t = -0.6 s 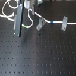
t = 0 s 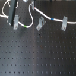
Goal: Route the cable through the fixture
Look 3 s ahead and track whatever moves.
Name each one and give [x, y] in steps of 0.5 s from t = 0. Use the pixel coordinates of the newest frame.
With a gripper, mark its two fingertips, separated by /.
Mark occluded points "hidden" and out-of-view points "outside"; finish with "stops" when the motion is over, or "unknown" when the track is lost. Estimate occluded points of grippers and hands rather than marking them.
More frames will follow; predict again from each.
white cable with colored bands: [31, 15] [32, 15] [33, 16] [34, 18] [35, 20] stops
robot gripper: [33, 10]/[34, 9] [34, 9]/[35, 9] [35, 9]/[36, 9] [37, 10]/[38, 9] [39, 11]/[40, 10] [38, 11]/[40, 11] [38, 12]/[40, 11]

